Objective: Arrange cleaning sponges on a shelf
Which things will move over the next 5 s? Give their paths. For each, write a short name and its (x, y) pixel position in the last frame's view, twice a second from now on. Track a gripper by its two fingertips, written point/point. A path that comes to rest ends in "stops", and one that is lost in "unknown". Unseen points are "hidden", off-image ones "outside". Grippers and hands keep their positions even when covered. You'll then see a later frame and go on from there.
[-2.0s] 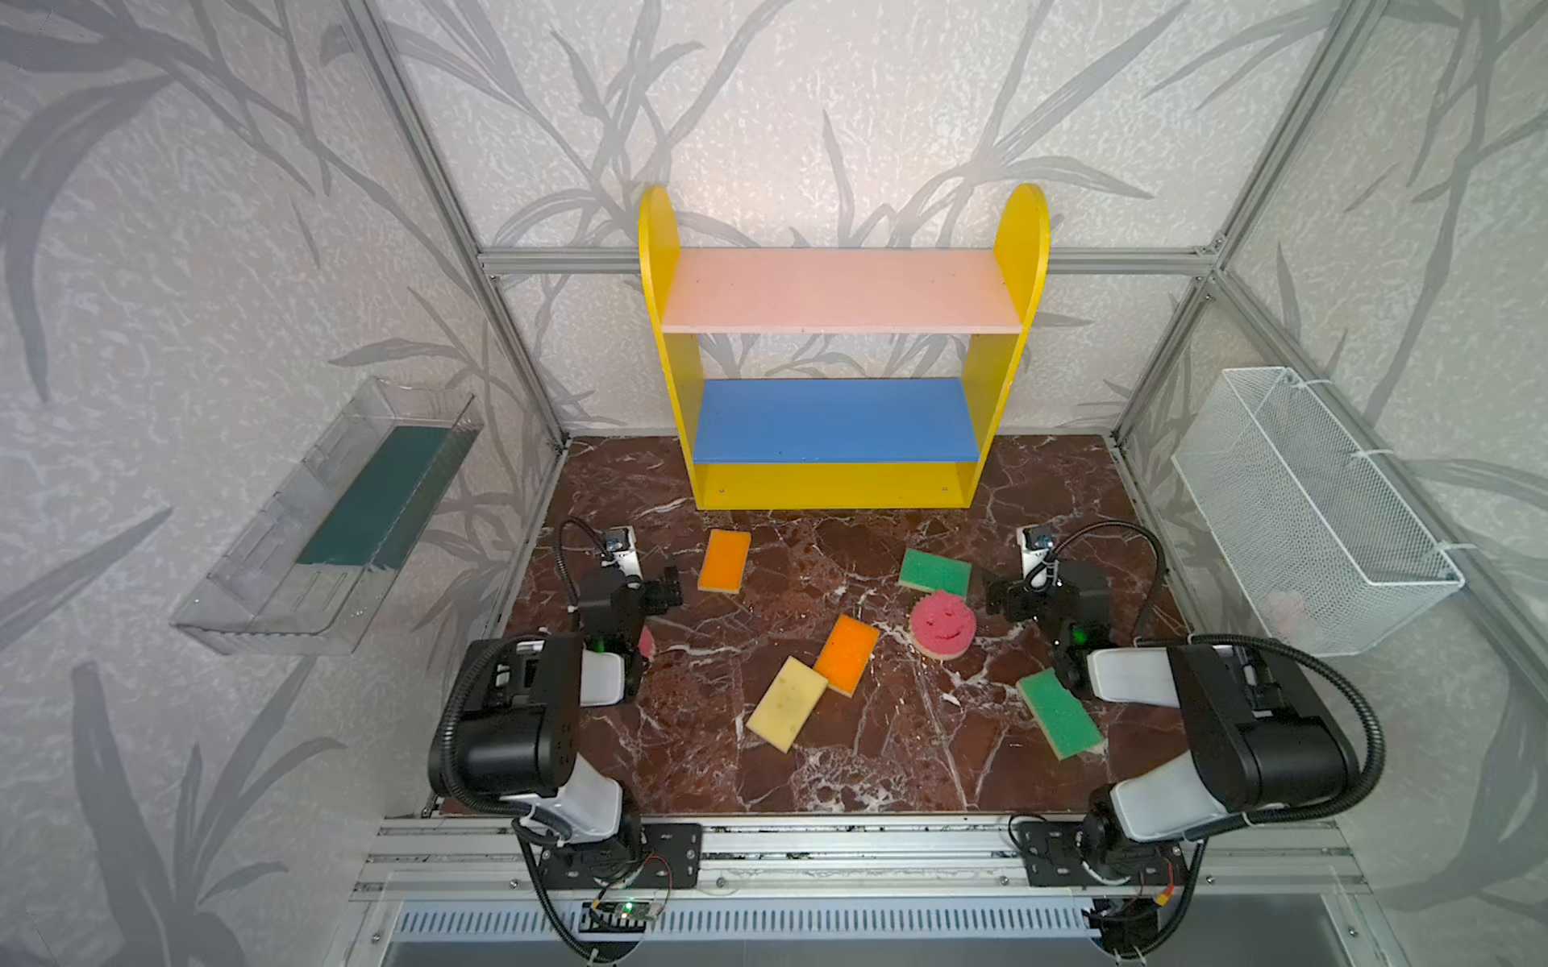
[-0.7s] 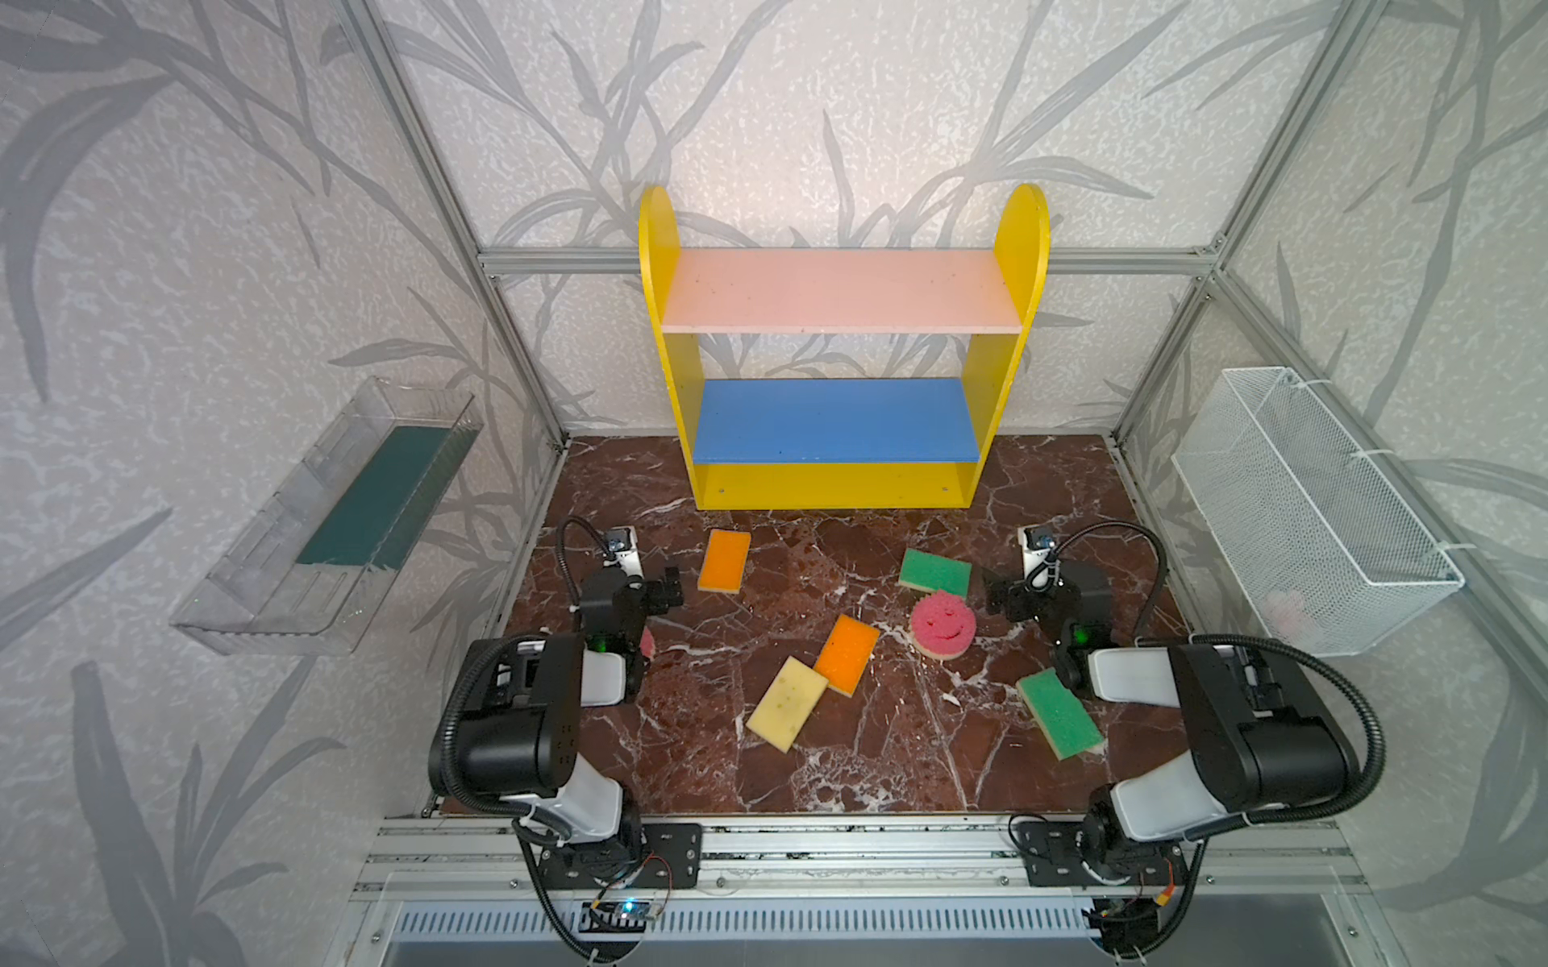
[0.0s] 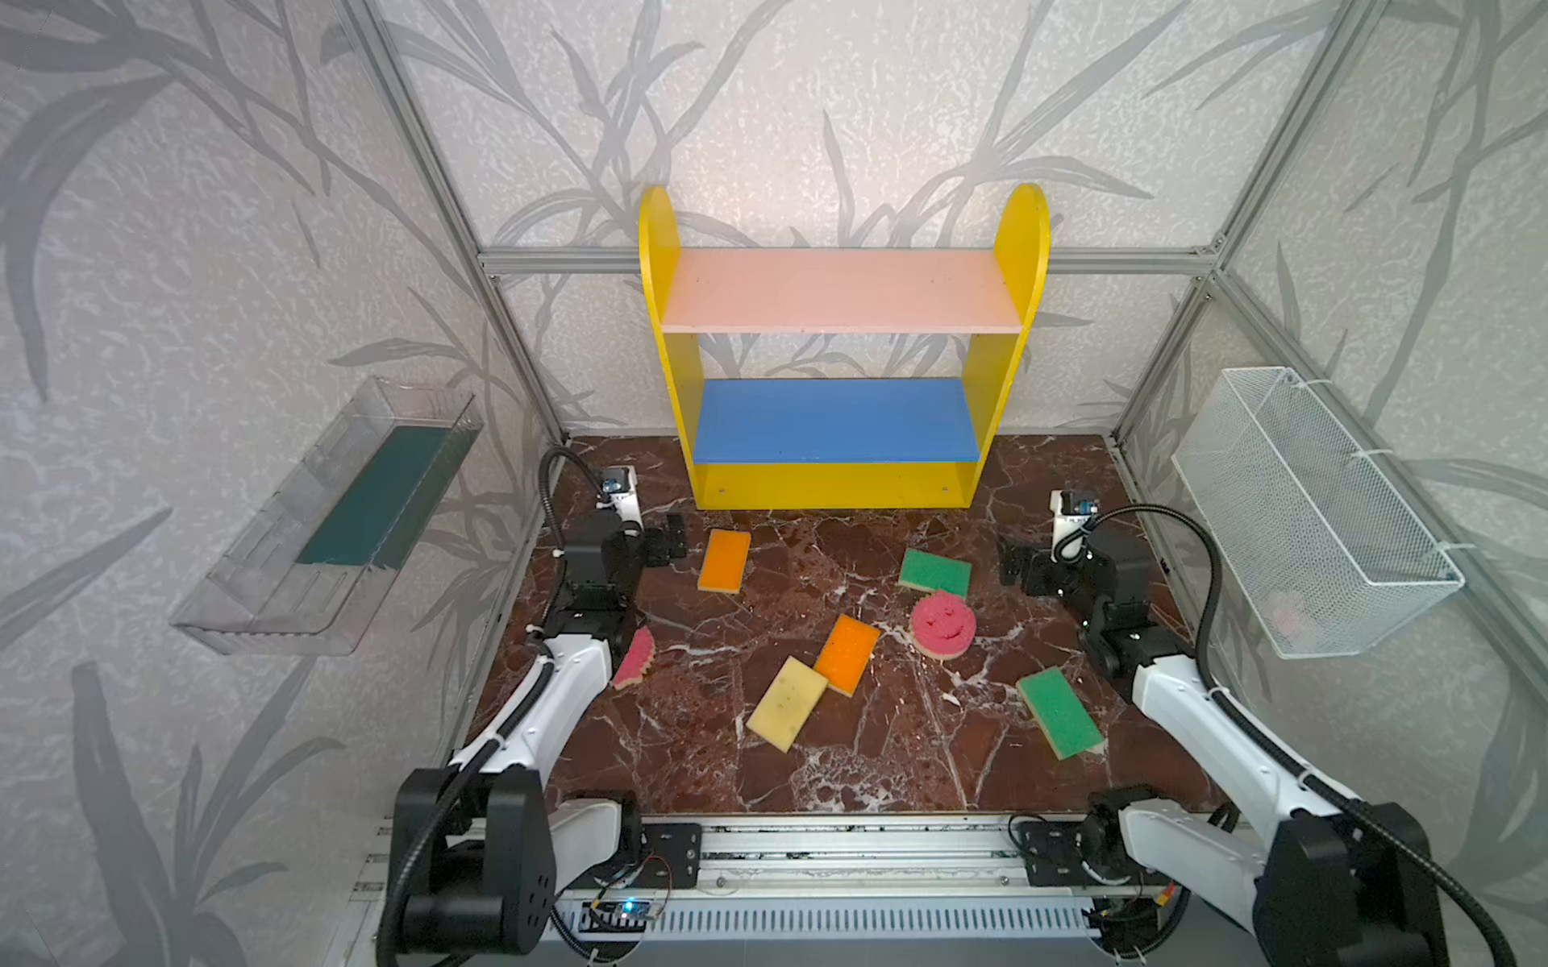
robot's left gripper: (616, 508)/(679, 506) (685, 562)/(748, 560) (707, 592)/(769, 591) (704, 619)/(765, 618) (711, 616)/(771, 615) stops
robot's right gripper: (998, 538)/(1058, 536) (953, 613)/(1011, 601) (943, 644)/(1000, 629) (934, 657)/(991, 644) (948, 630)/(993, 628) (947, 629)/(987, 628) (919, 630)/(974, 623) (926, 617)/(964, 613) (948, 621)/(975, 623) (945, 628)/(967, 630) (950, 625)/(959, 626)

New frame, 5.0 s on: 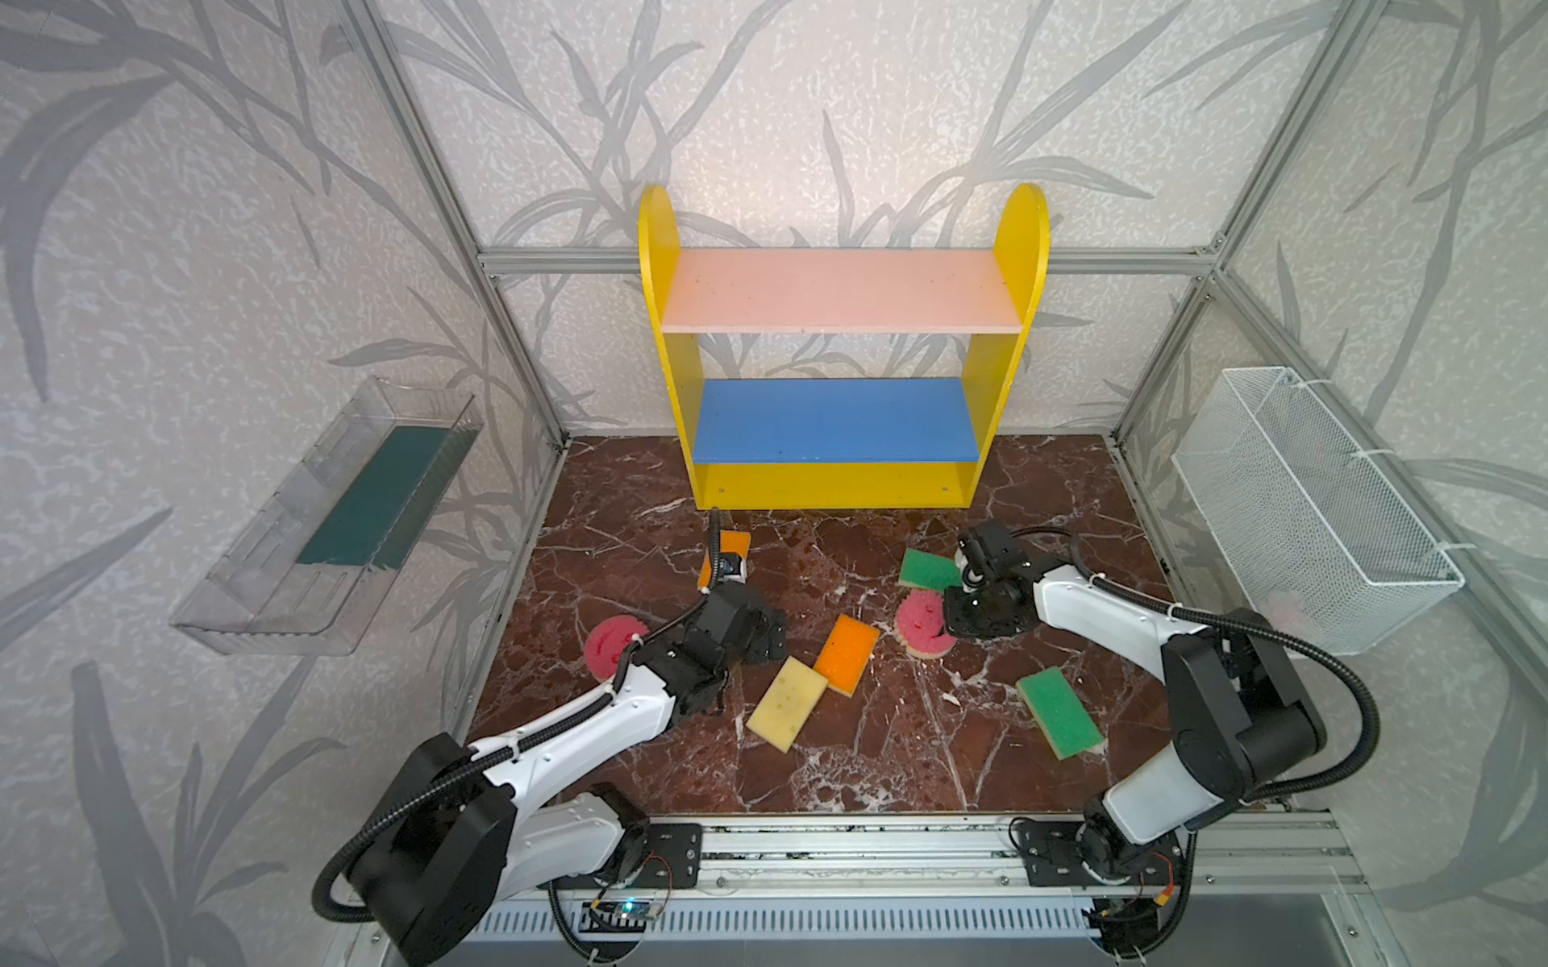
round pink smiley sponge: (926, 621) (926, 573) (929, 421) (924, 368) (920, 315) (917, 301) (909, 352) (907, 377) (895, 382) stops
robot's left gripper: (719, 618)/(779, 618) (717, 607)/(778, 607) (718, 589)/(780, 589) (726, 585)/(788, 588) (732, 583)/(793, 587) (745, 572)/(793, 575) (788, 421)/(831, 418) (831, 395)/(863, 387) (850, 395)/(879, 388) stops
robot's right gripper: (950, 625)/(959, 626) (953, 577)/(962, 577) (957, 427)/(966, 428) (943, 325)/(951, 325) (943, 320)/(951, 321) (946, 306)/(954, 308) (938, 366)/(946, 367) (936, 382)/(944, 382) (922, 386)/(930, 386) (917, 387)/(930, 387) (905, 393)/(943, 393)

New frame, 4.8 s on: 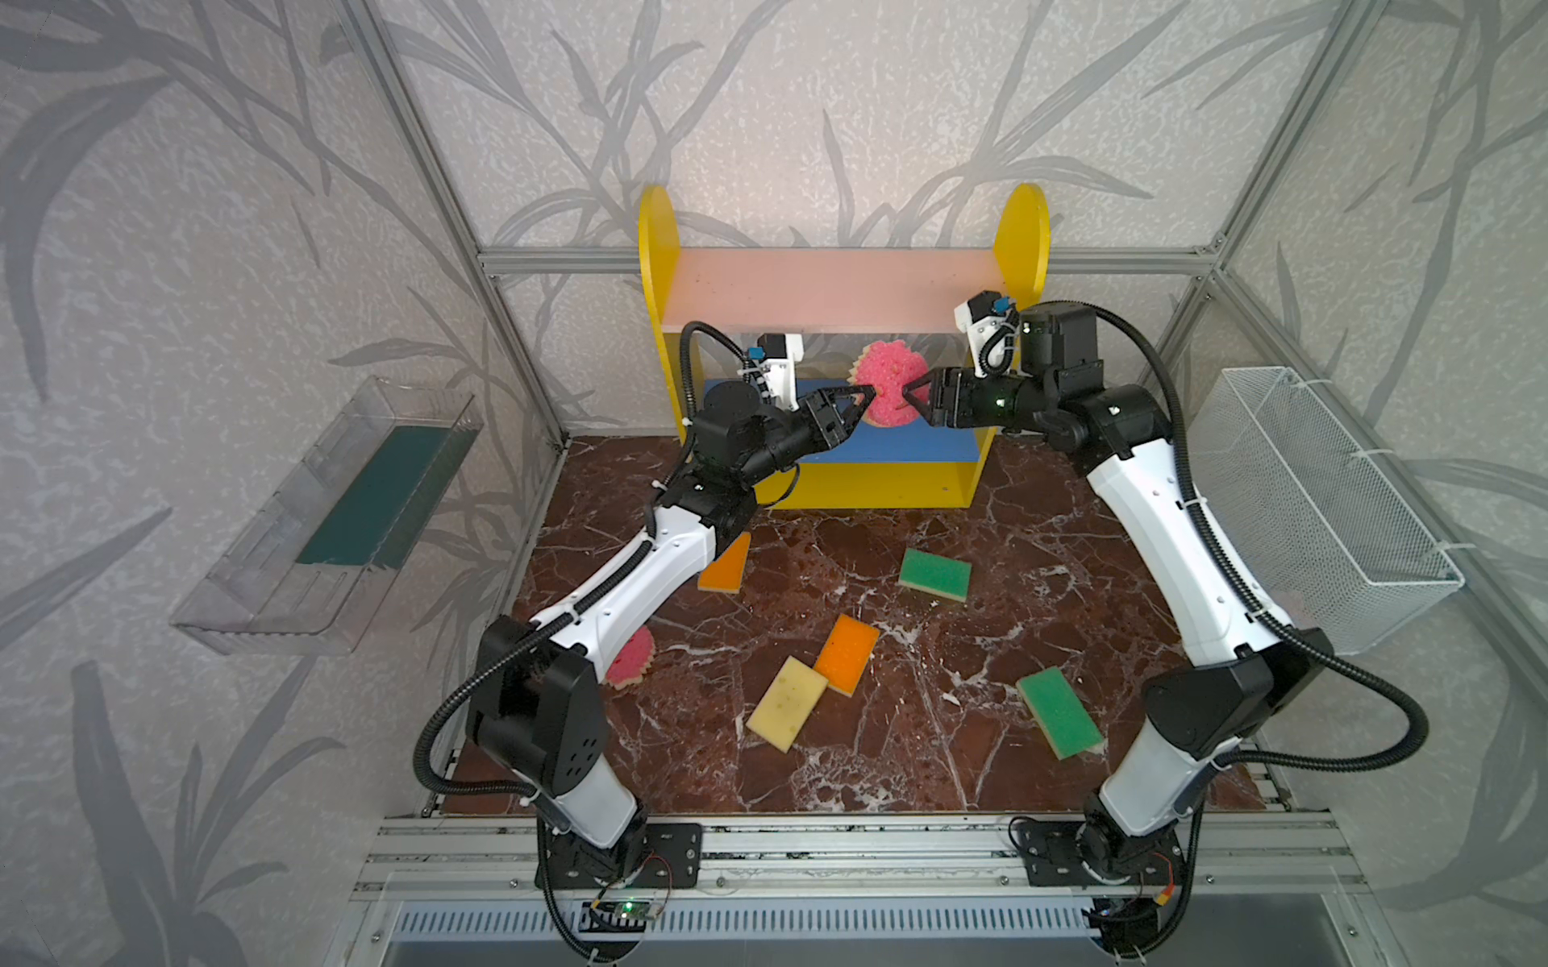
round pink smiley sponge: (888, 382) (880, 370) (885, 307) (925, 287) (946, 278) (946, 280) (946, 280) (944, 285) (938, 293) stops
robot's left gripper: (863, 395)/(875, 391) (850, 380)/(862, 375) (853, 322)/(865, 314) (892, 285)/(905, 276) (918, 292)/(931, 282) (923, 293)/(944, 278) (925, 295)/(950, 277) (923, 307)/(954, 287) (916, 319)/(950, 299) (892, 365)/(940, 340) (892, 374)/(930, 362)
robot's right gripper: (905, 390)/(940, 390) (927, 413)/(966, 414) (955, 483)/(993, 486) (955, 532)/(991, 535) (955, 557)/(990, 561) (950, 573)/(985, 577) stops

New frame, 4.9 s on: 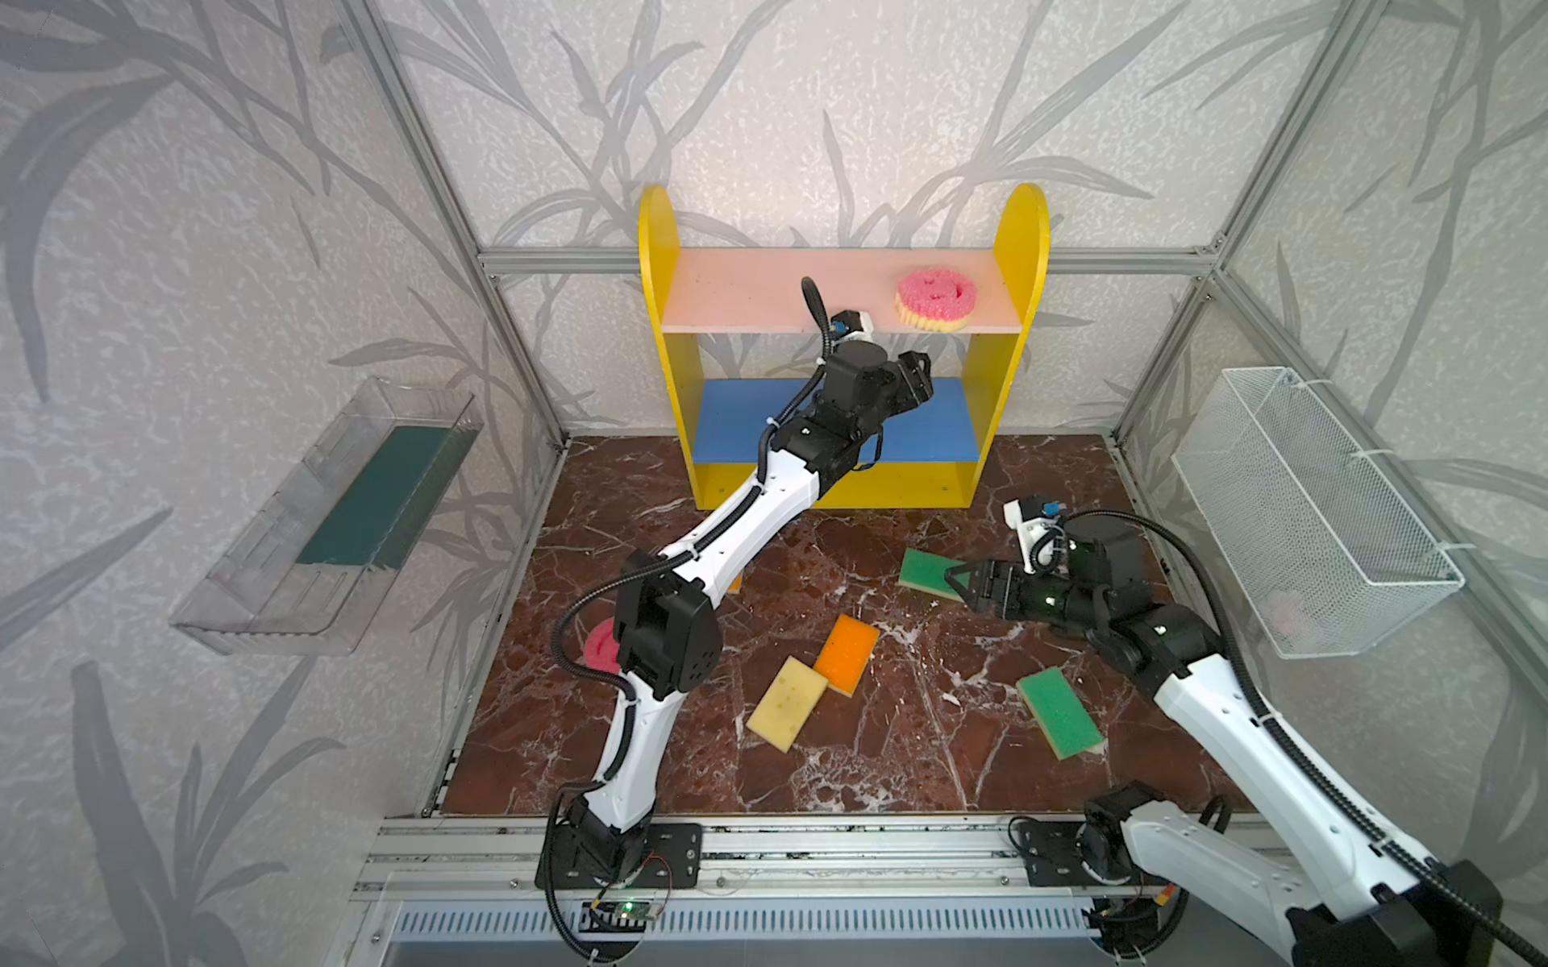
robot's left gripper: (891, 373)/(930, 357) (892, 351)/(946, 348) (899, 308)/(960, 318) (898, 317)/(956, 332) (904, 308)/(962, 329) (929, 307)/(985, 328) (931, 310)/(991, 335) (861, 371)/(923, 388) (711, 504)/(772, 502) (630, 618)/(668, 600) (627, 633)/(655, 617)
robot's right gripper: (946, 575)/(981, 578) (945, 580)/(979, 583) (944, 583)/(979, 583) (941, 593)/(976, 593) (938, 609)/(972, 608) (937, 614)/(971, 612) (937, 614)/(971, 612) (925, 619)/(961, 614) (890, 629)/(926, 622) (866, 619)/(898, 617) (863, 614)/(894, 613)

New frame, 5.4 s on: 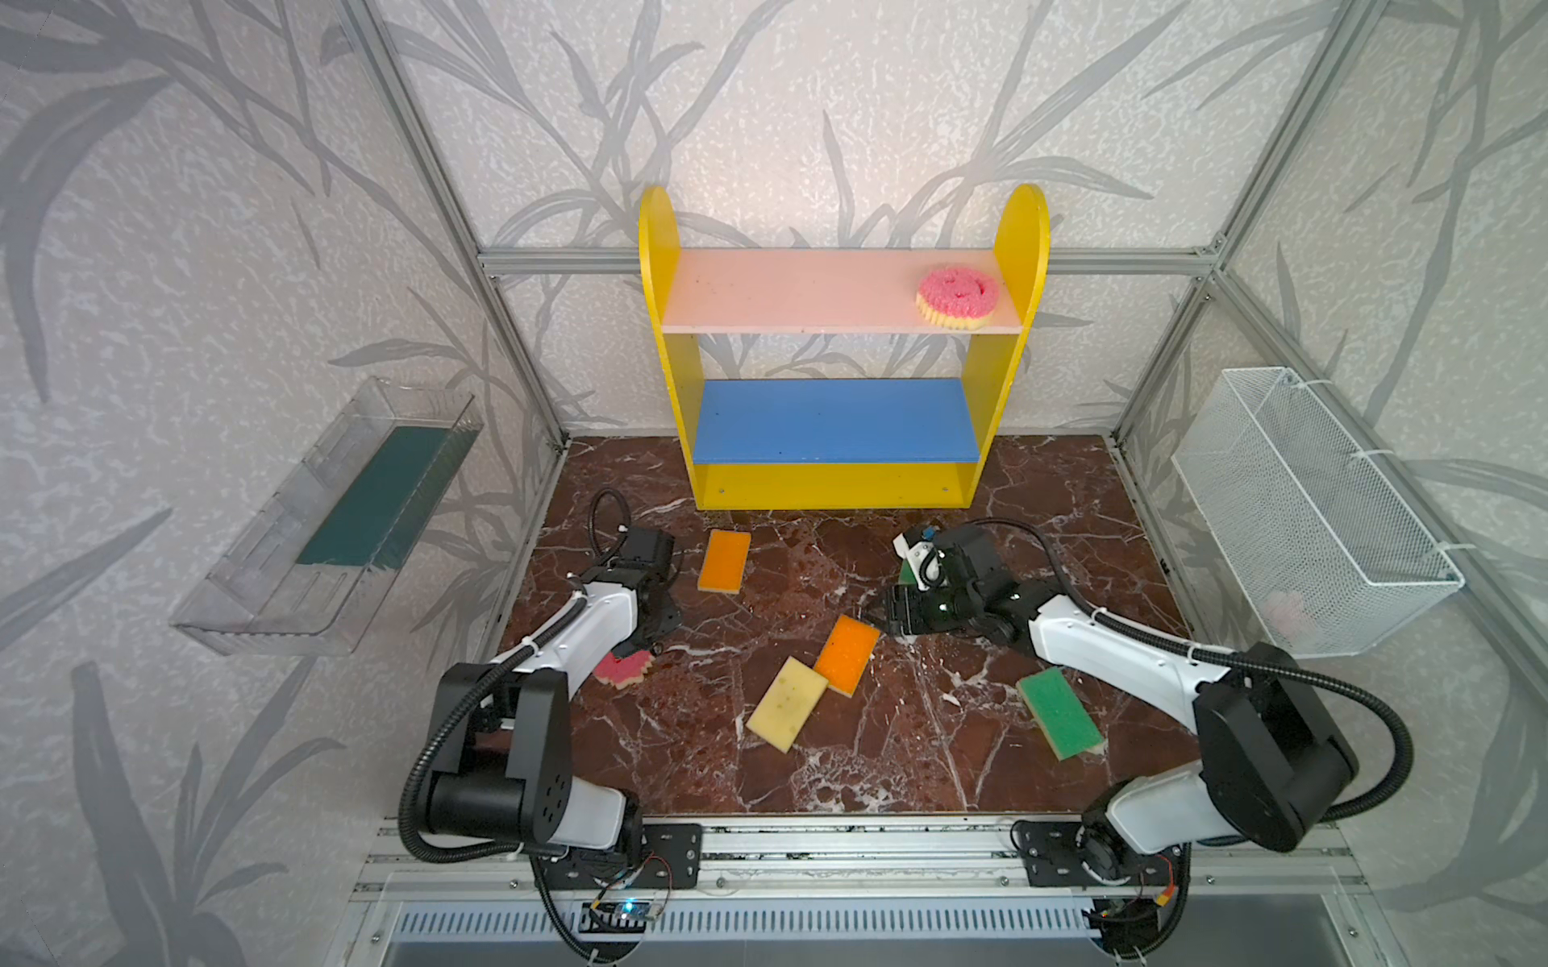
round pink smiley sponge: (622, 650) (624, 650) (627, 647) (673, 631) (753, 612) (854, 616) (863, 614) stops
robot's left gripper: (630, 638)/(654, 626) (633, 632)/(653, 621) (641, 625)/(651, 620) (676, 612)/(686, 608) (778, 593)/(789, 592) (874, 602)/(885, 604) (863, 604)/(909, 611) (815, 585)/(850, 584) (823, 588)/(850, 586) (822, 600)/(847, 598) (819, 608)/(844, 606)
robot's right gripper: (865, 613)/(895, 611) (865, 613)/(895, 612) (865, 613)/(896, 611) (872, 609)/(902, 609) (926, 601)/(956, 611) (959, 613)/(987, 632) (945, 620)/(970, 640) (914, 628)/(937, 652) (899, 623)/(919, 649) (884, 613)/(900, 636) (882, 612)/(890, 626)

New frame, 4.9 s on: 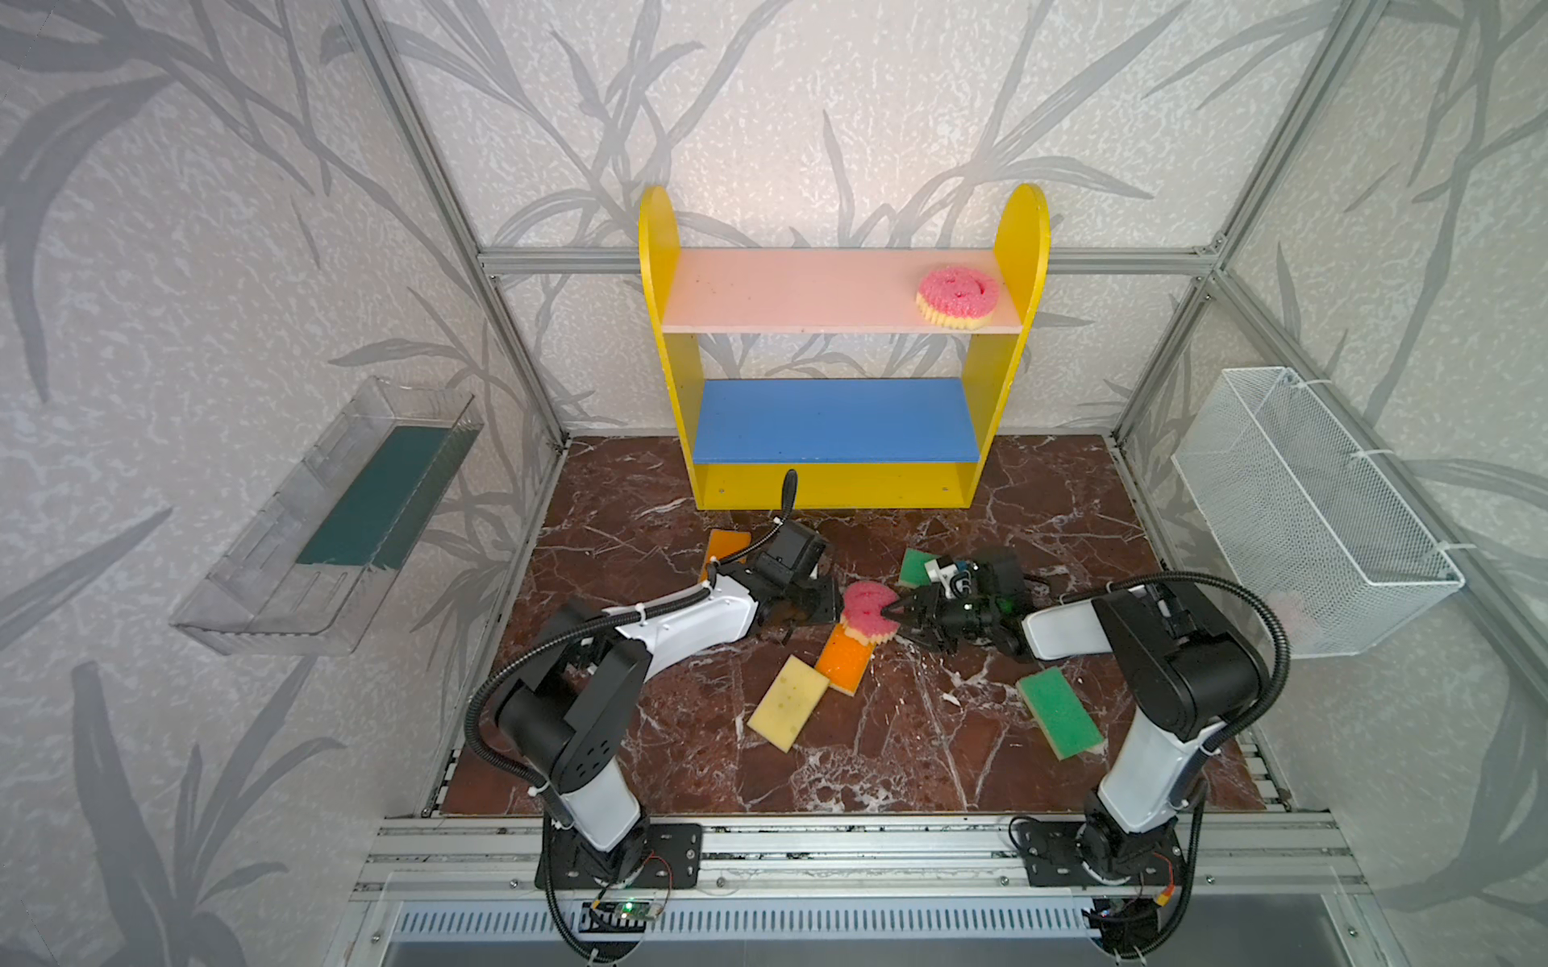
round pink smiley sponge: (871, 609) (873, 607) (885, 528) (897, 450) (877, 394) (857, 343) (854, 301) (859, 281) (864, 288) (868, 293) (880, 295)
robot's left gripper: (820, 607)/(844, 605) (815, 601)/(841, 600) (805, 588)/(833, 587) (793, 597)/(822, 597) (786, 607)/(816, 607) (784, 613)/(813, 613) (778, 620)/(808, 621) stops
robot's right gripper: (882, 613)/(891, 628) (885, 608)/(896, 619) (902, 552)/(916, 560) (908, 459)/(923, 466) (887, 393)/(904, 401) (867, 350)/(884, 358) (864, 312)/(883, 321) (865, 288)/(884, 302) (866, 283)/(892, 302) (860, 290)/(895, 313) (869, 284)/(909, 309)

